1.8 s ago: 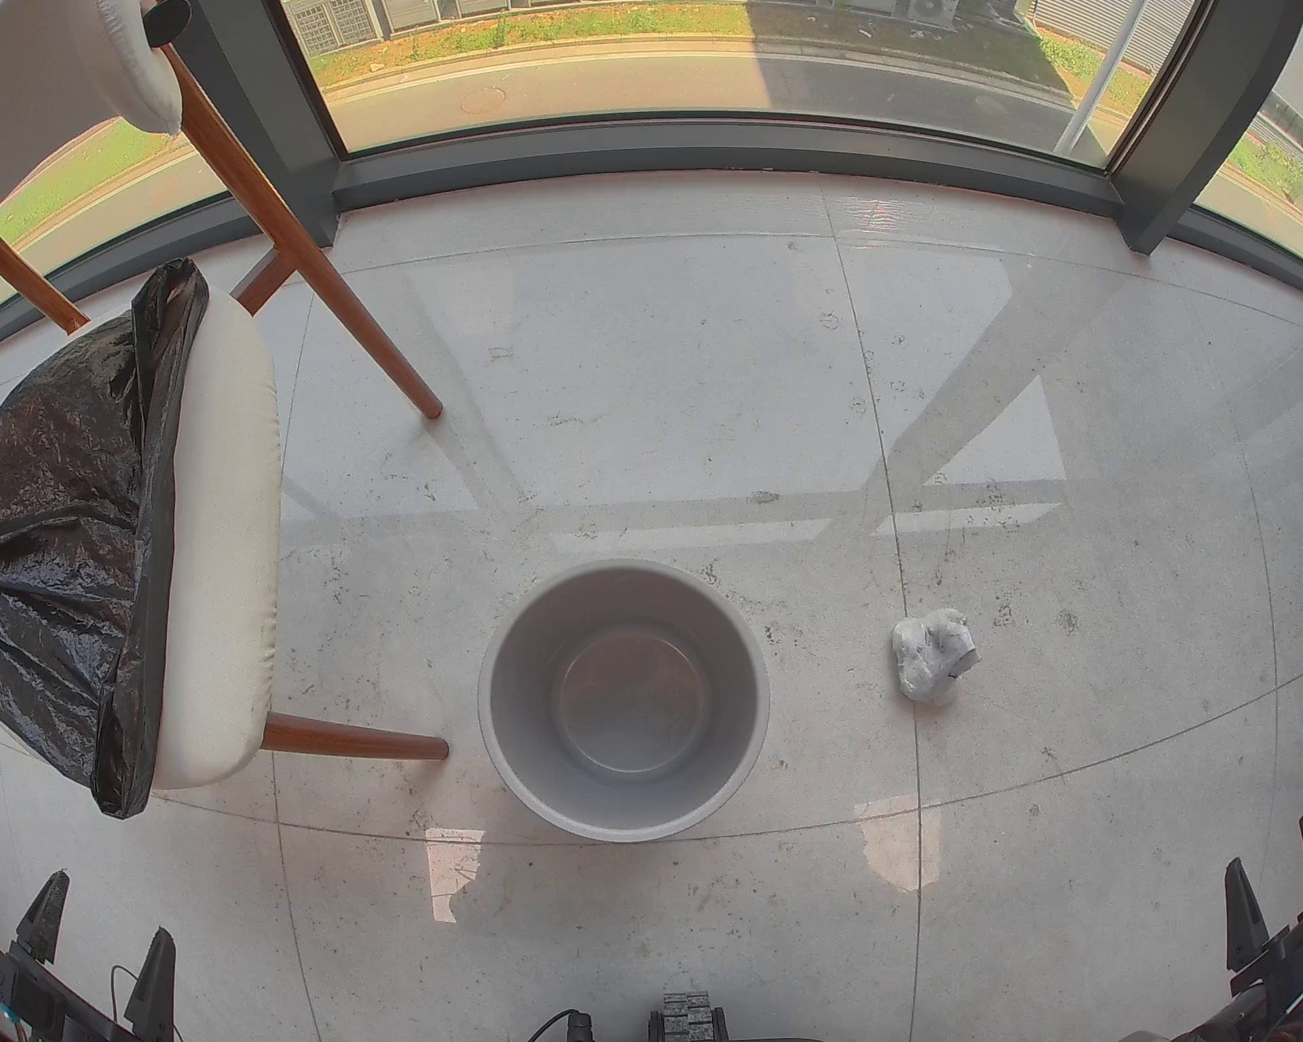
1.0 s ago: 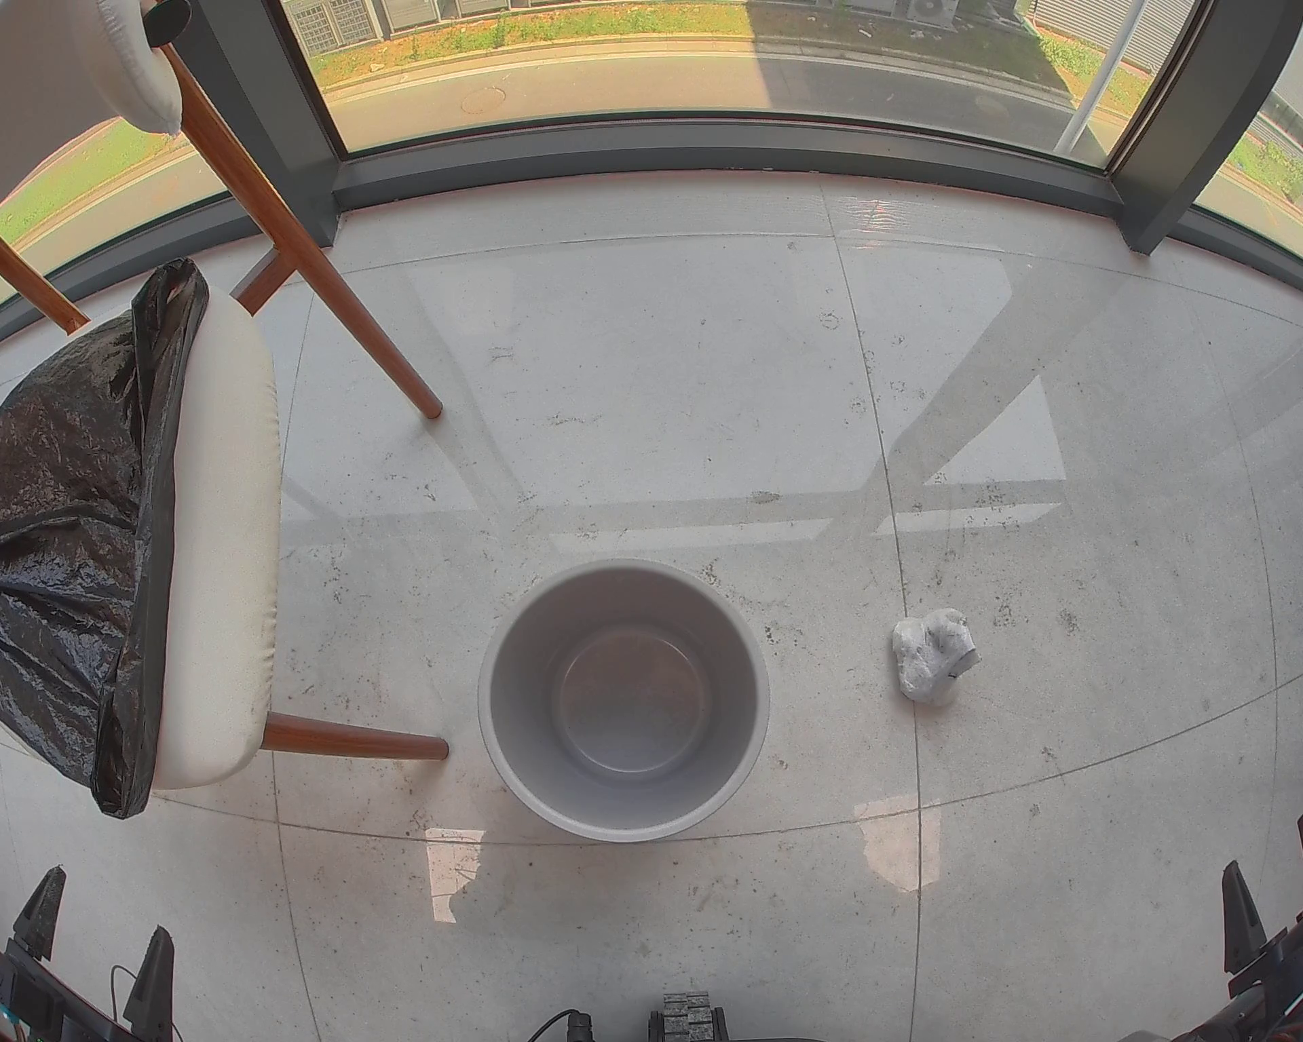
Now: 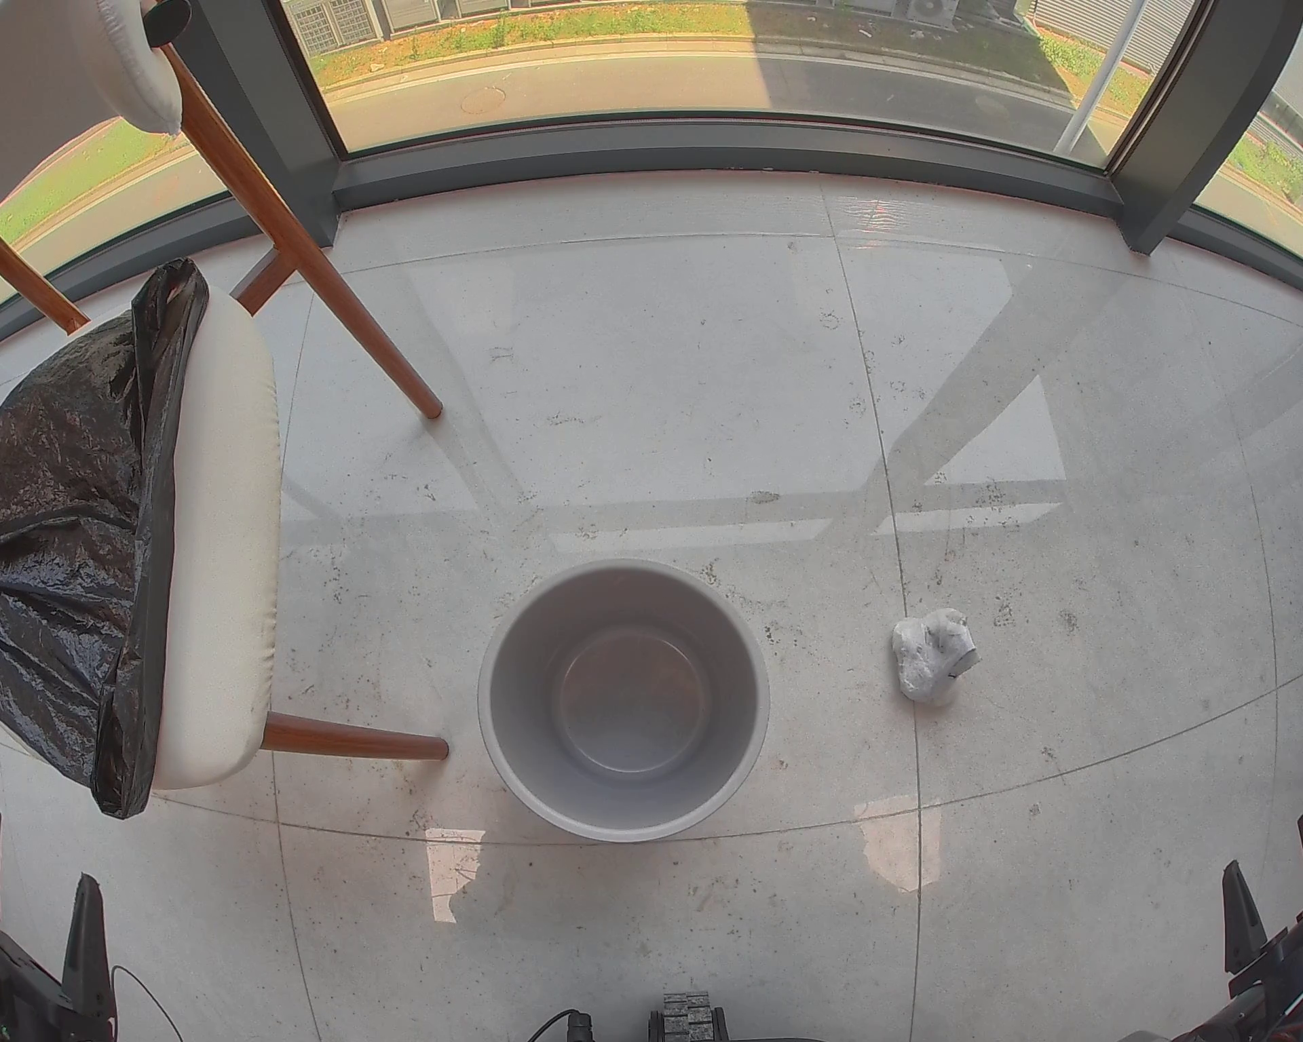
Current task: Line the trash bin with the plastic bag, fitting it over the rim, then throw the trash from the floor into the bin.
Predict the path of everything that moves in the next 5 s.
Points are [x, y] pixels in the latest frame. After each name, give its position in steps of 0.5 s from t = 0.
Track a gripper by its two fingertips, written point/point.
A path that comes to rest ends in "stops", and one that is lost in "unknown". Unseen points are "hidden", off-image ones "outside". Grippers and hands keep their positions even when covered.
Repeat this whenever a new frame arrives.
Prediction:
robot's left gripper: outside/[87, 873] [12, 827]/[106, 913] [8, 852]/[91, 946] [14, 784]/[85, 857] [35, 631]/[113, 637] [91, 562]/[181, 550] [118, 523]/[211, 506] [128, 503]/[223, 487] [129, 495]/[225, 480] [128, 507]/[226, 501] [150, 512]/[189, 510]

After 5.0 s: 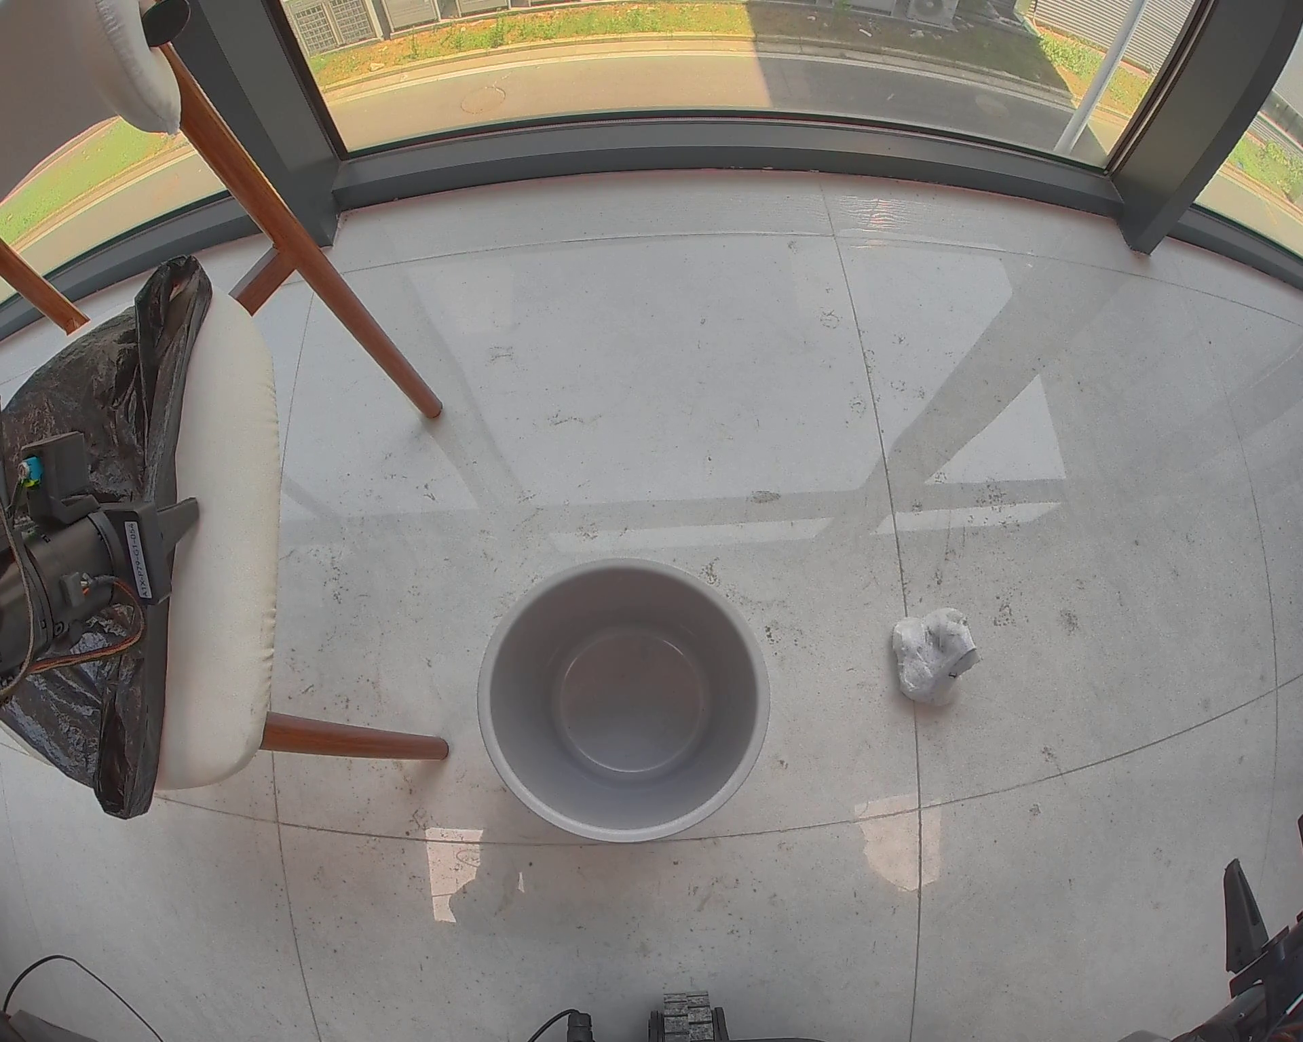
black plastic bag: [88, 539] [101, 541] [117, 548] [133, 556] [153, 571] [157, 571] [142, 560] [151, 527] [207, 481] [256, 436] [320, 492]
robot's left gripper: [150, 512]/[189, 510] [176, 540]/[182, 539] [211, 553]/[217, 553] [232, 561]/[237, 560] [263, 566]/[266, 563] [237, 516]/[237, 511] [184, 386]/[179, 374] outside outside outside [136, 266]/[122, 230]

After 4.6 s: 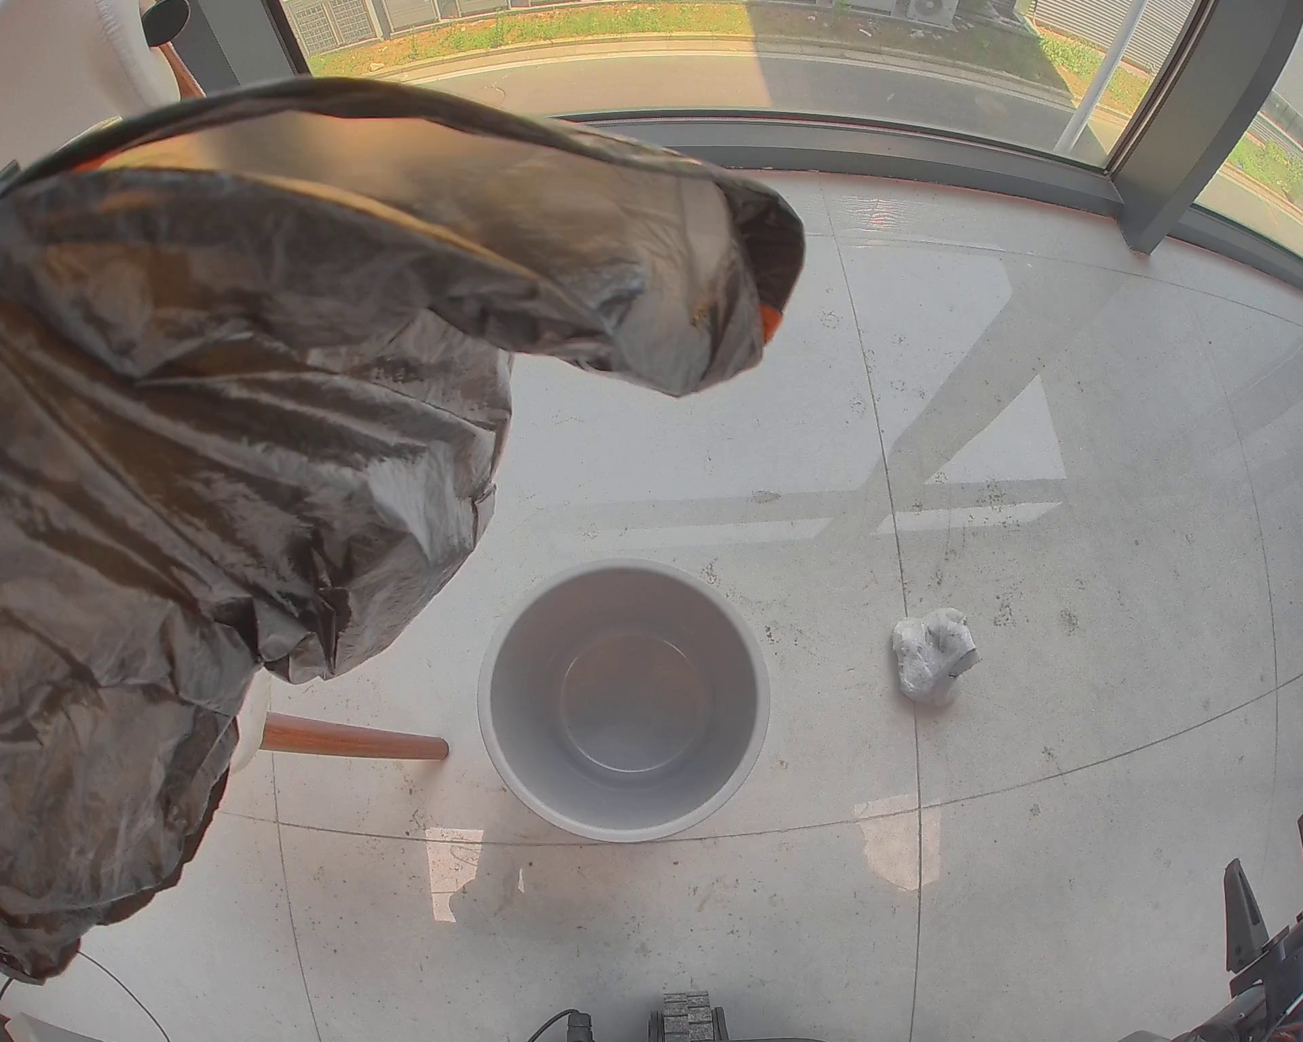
black plastic bag: [265, 427] [334, 508] [404, 589] [484, 633] [561, 657] [597, 664] [627, 651] [627, 660] [615, 672] stops
robot's left gripper: outside [172, 290]/[157, 254] [391, 418]/[380, 388] [552, 505]/[547, 481] [675, 568]/[674, 549] [702, 581]/[701, 566] [716, 578]/[716, 566] [723, 593]/[723, 583] [662, 542]/[660, 534] [652, 642]/[653, 638] [638, 577]/[641, 573]

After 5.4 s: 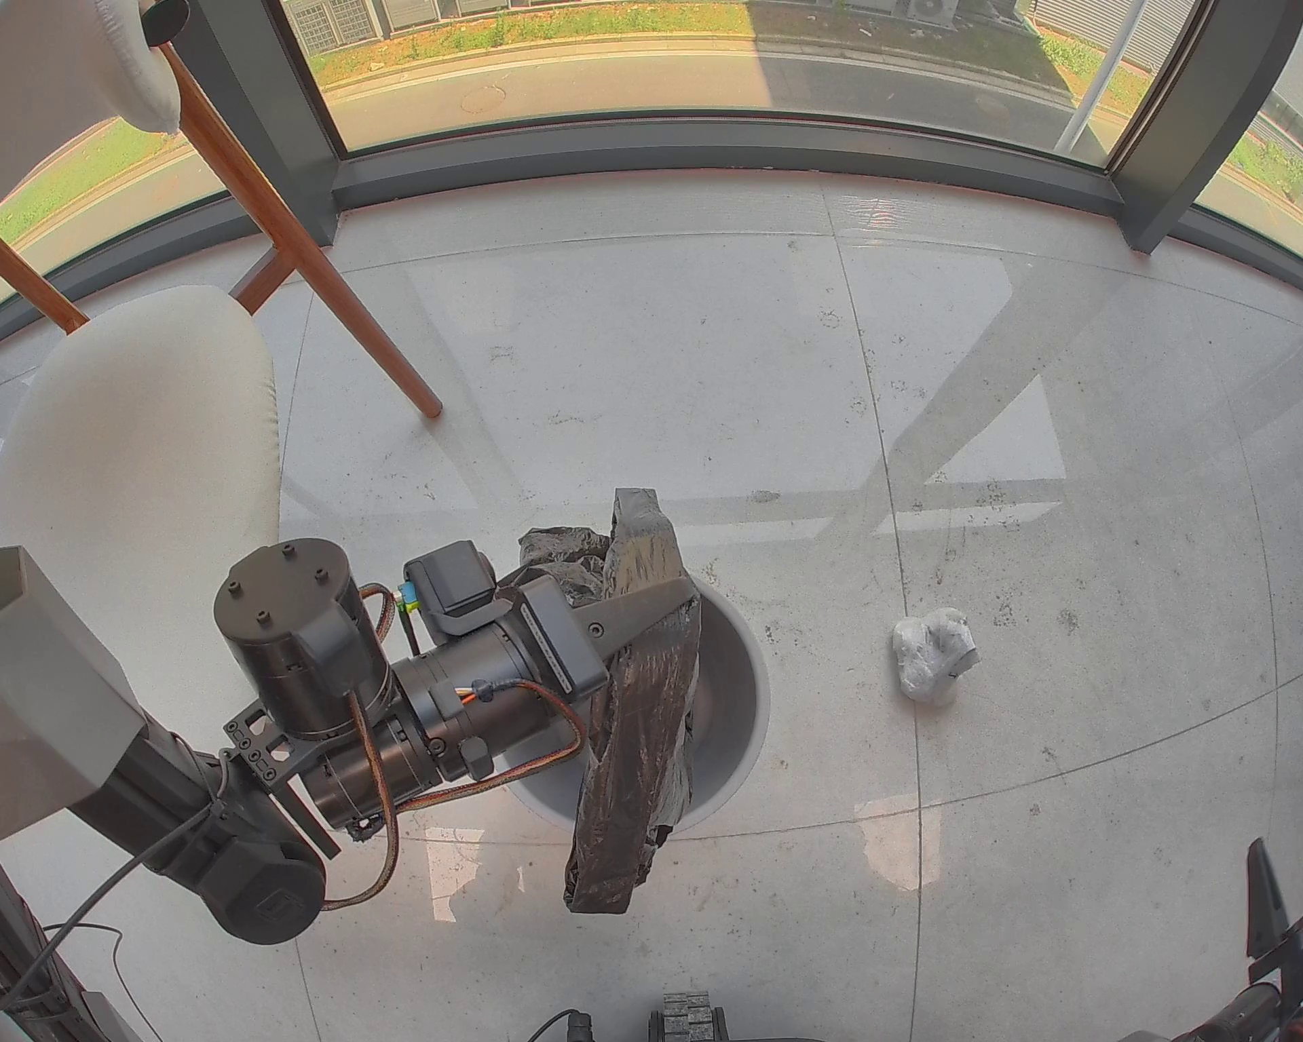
black plastic bag: [613, 684] [617, 689] [620, 695] [629, 708] [621, 725] [619, 729] [643, 704] [648, 713] [654, 721] [669, 725] [689, 722]
robot's left gripper: [677, 587]/[681, 584] [684, 598]/[688, 594] [692, 611]/[696, 607] [716, 630]/[720, 627] [713, 759]/[719, 760] [658, 831]/[663, 837] [648, 807]/[652, 815] [642, 822]/[645, 830] stops
robot's right gripper: [1253, 847]/outside [1246, 776]/[1268, 727] [1118, 759]/[1128, 731] [977, 777]/[996, 772] [873, 713]/[917, 724] [838, 705]/[905, 761] [738, 678]/[836, 751] [681, 655]/[784, 721] [703, 722]/[809, 777] [738, 712]/[840, 769] [768, 719]/[870, 777]

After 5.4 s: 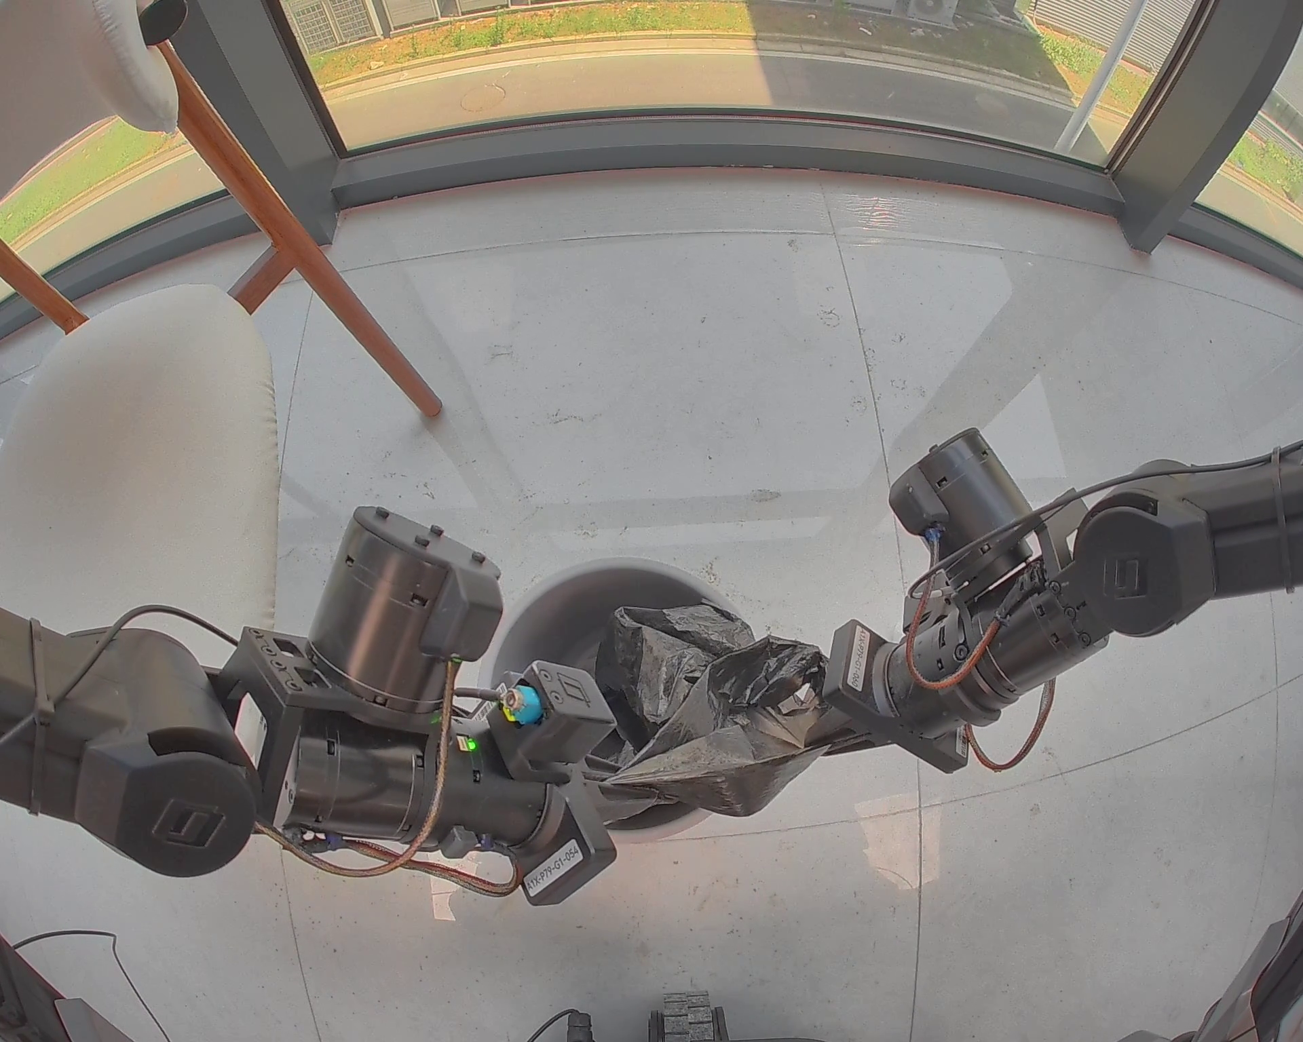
black plastic bag: [700, 712] [680, 692] [682, 692] [689, 698] [697, 703] [698, 706] [698, 708] [697, 709] [692, 704] [692, 690] [658, 682]
robot's left gripper: [641, 786]/[645, 793] [629, 783]/[634, 790] [615, 740]/[621, 746] [637, 674]/[666, 697] [621, 643]/[745, 706] [644, 657]/[765, 712] [664, 669]/[787, 709] [688, 694]/[782, 719] [716, 700]/[722, 702] [604, 615]/[610, 616] [524, 579]/[530, 581]
robot's right gripper: [811, 748]/[815, 751] [789, 699]/[794, 701] [742, 602]/[747, 602] [746, 558]/[751, 558] [793, 590]/[797, 590] [796, 597]/[801, 597] [798, 597]/[802, 597] [797, 594]/[801, 594] [798, 585]/[802, 585] [798, 599]/[802, 599] [768, 582]/[772, 581]

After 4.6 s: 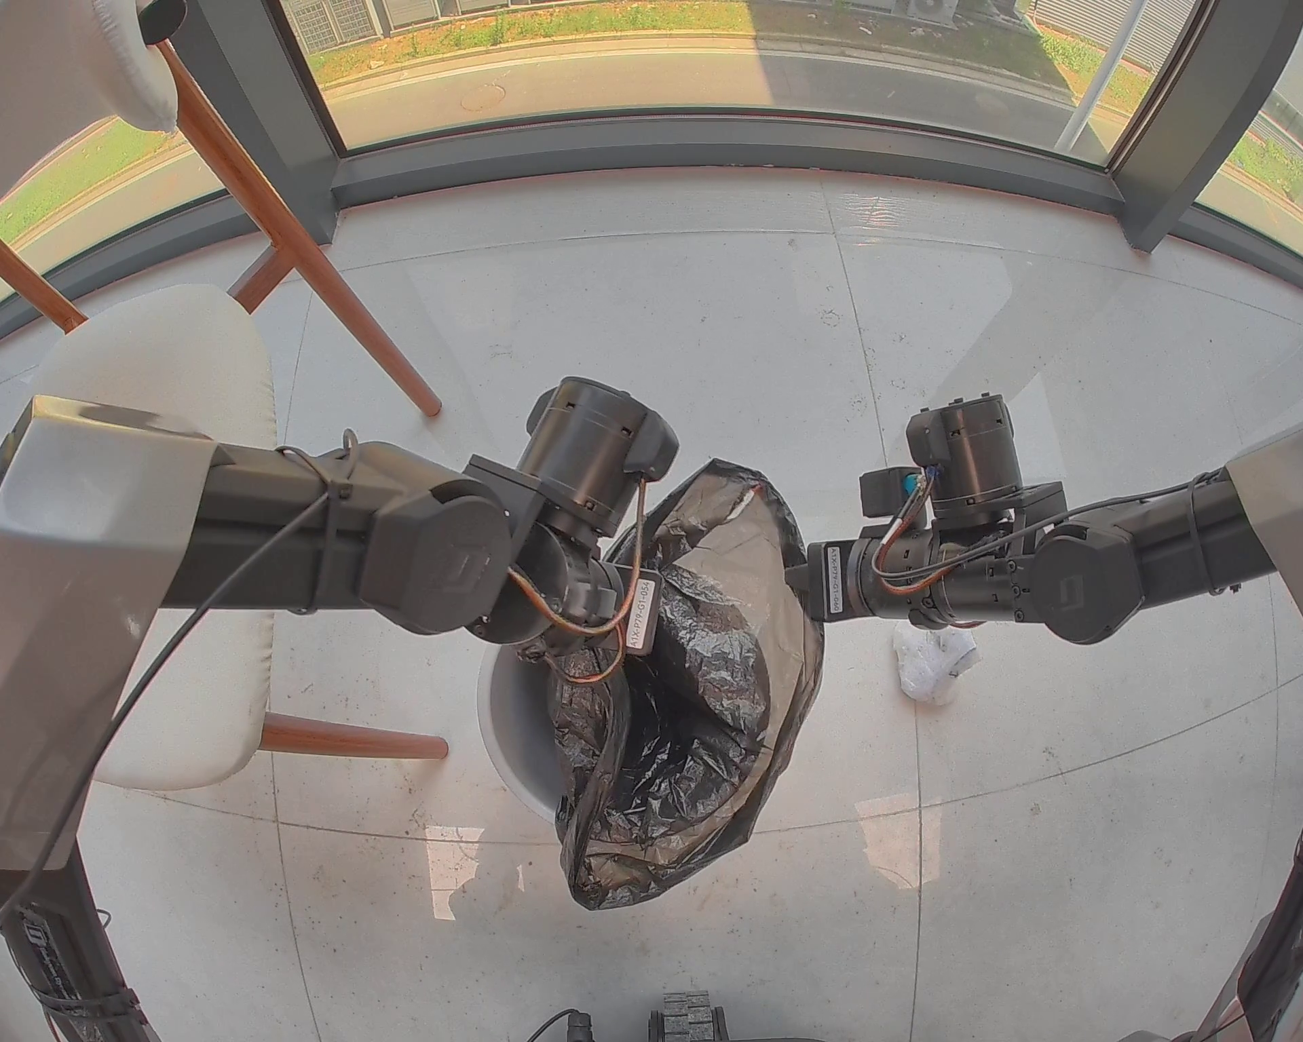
black plastic bag: [682, 684] [651, 682] [637, 694] [632, 697] [626, 701] stops
robot's left gripper: [590, 605]/[596, 606] [512, 579]/[518, 580] [461, 583]/[467, 585] [445, 578]/[451, 580] [408, 576]/[475, 599] [364, 645]/[462, 696] [400, 689]/[502, 741] [379, 669]/[480, 713] [415, 643]/[527, 680] [431, 612]/[556, 655] [425, 560]/[557, 609]
robot's right gripper: [790, 584]/[793, 583] [768, 585]/[772, 584] [772, 577]/[776, 576] [732, 557]/[819, 552] [842, 574]/[932, 572] [990, 592]/[1064, 596] [1008, 587]/[1079, 593] [1045, 572]/[1116, 582] [1046, 610]/[1117, 618] [1019, 600]/[1088, 606] [982, 635]/[1049, 635]

